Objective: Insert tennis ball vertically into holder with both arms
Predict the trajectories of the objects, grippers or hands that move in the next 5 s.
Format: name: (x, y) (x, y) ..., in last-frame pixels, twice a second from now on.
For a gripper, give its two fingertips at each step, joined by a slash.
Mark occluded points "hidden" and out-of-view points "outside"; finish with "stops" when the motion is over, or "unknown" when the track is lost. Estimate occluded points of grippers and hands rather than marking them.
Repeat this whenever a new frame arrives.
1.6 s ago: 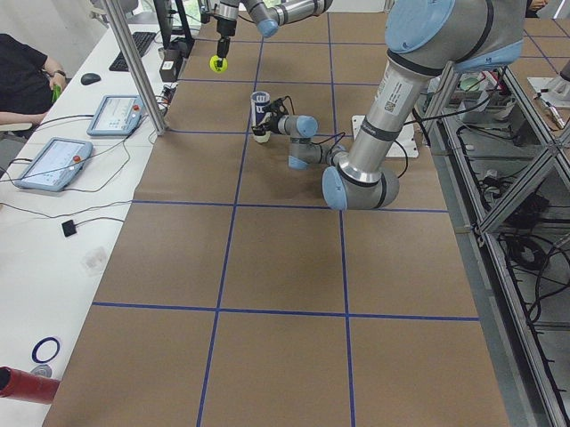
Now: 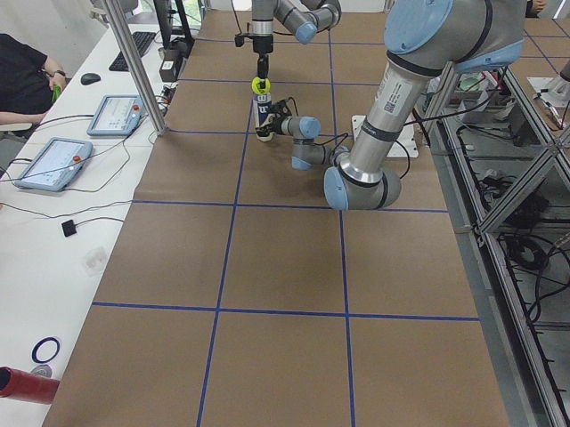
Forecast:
yellow tennis ball: (261, 85) (263, 110) (265, 127) stops
robot's left gripper: (257, 129)/(271, 119) (257, 129)/(272, 120) (257, 129)/(272, 120) (258, 127)/(272, 118) (258, 130)/(273, 120) (262, 135)/(276, 125) (269, 146)/(285, 136) (262, 160)/(279, 149) (224, 200)/(239, 182) (201, 249)/(215, 225) (210, 299)/(224, 272)
robot's right gripper: (262, 89)/(264, 85) (262, 90)/(265, 84) (263, 89)/(265, 83) (263, 87)/(265, 82) (262, 85)/(264, 80) (259, 81)/(262, 76) (249, 54)/(254, 52) (245, 25)/(250, 25) (254, 20)/(253, 17) (267, 15)/(264, 10) (275, 11)/(273, 5)

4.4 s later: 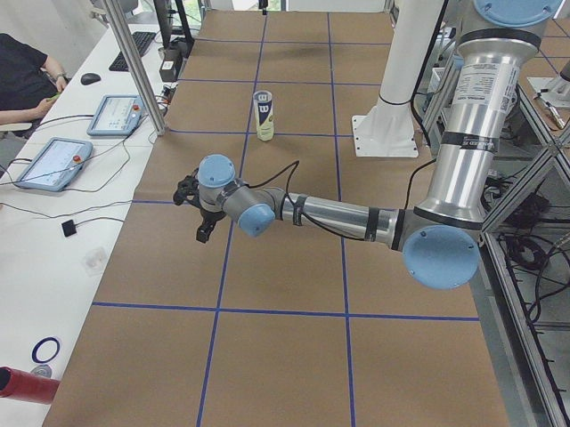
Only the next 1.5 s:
robot's left gripper: (207, 237)/(220, 215) (205, 288)/(220, 261) (221, 304)/(236, 276) (238, 297)/(249, 267)
robot's right gripper: (265, 17)/(262, 11) (274, 12)/(271, 6) (278, 10)/(276, 4) (275, 8)/(274, 2)

